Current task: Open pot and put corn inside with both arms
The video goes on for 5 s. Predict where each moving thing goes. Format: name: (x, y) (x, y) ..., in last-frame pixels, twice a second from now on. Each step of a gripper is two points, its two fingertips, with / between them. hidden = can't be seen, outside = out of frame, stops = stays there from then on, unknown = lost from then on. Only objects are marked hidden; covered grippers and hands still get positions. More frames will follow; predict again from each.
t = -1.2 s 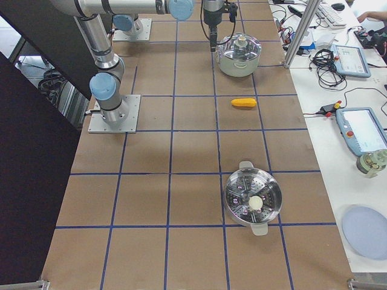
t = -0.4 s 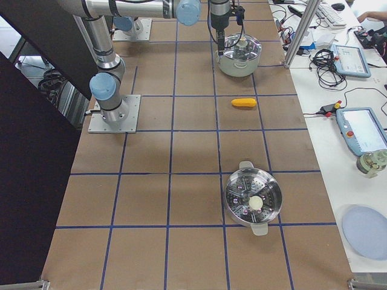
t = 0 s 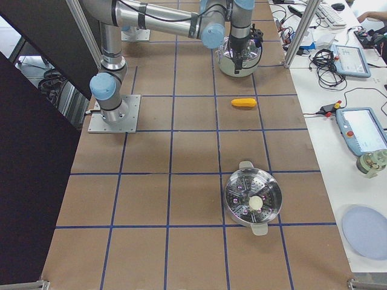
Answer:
yellow corn cob: (244, 103) (244, 103) (244, 103) (241, 94) (238, 80) (234, 66) (235, 57) stops
glass pot lid: (239, 46) (239, 46) (239, 46) hidden hidden hidden (243, 13) (238, 20) (234, 26) stops
right gripper: (237, 74)/(236, 68) (242, 88)/(241, 82) (247, 102)/(246, 96) (246, 97)/(245, 92) (242, 84)/(242, 79) (238, 71)/(238, 65) (240, 60)/(240, 55) (240, 60)/(240, 55) (241, 59)/(241, 54) (239, 54)/(239, 49) (233, 48)/(233, 43)
left gripper: outside outside (246, 42)/(245, 37) outside outside outside (244, 9)/(244, 6) (240, 16)/(240, 13) (235, 23)/(235, 20) outside outside

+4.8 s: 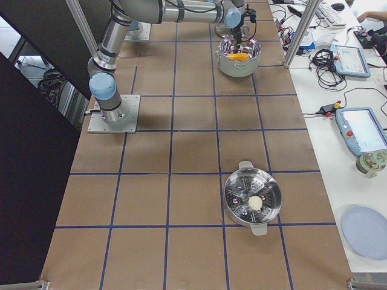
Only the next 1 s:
right gripper: (238, 49)/(238, 44) (225, 46)/(225, 41) (212, 43)/(212, 38)

